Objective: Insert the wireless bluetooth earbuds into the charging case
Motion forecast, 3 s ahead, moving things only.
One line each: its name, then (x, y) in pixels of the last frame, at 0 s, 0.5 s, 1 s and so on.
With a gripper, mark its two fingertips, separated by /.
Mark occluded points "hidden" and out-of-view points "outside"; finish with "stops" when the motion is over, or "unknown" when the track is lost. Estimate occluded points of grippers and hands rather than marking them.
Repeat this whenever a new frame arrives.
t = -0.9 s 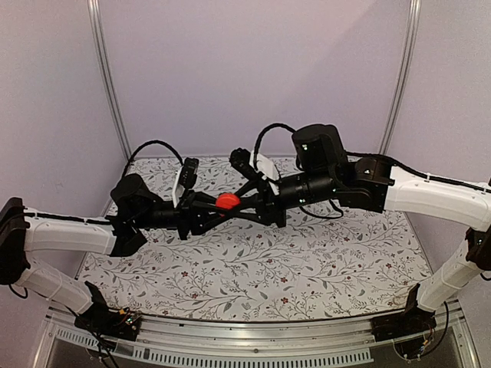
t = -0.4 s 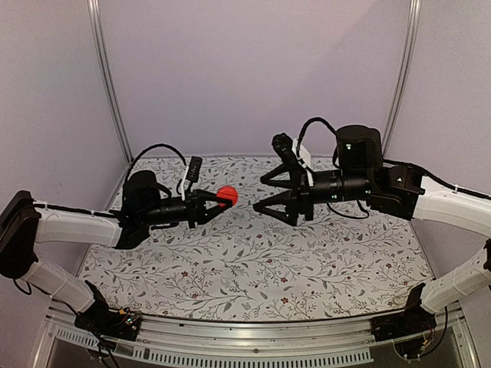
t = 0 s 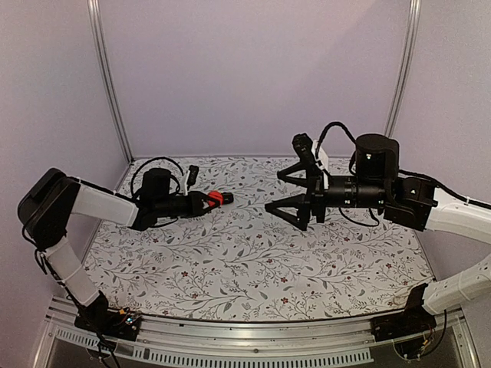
robot's left gripper: (215, 204)/(218, 203) (215, 207)/(218, 205) (214, 209)/(217, 207) (204, 208)/(215, 202) (176, 181)/(201, 177) (144, 164)/(171, 161) (146, 205)/(172, 201)
robot's right gripper: (266, 208)/(277, 177) (266, 207)/(278, 178) (268, 208)/(280, 179) (271, 205)/(283, 175) (283, 188)/(298, 165) (315, 184)/(334, 180) (318, 213)/(338, 212)

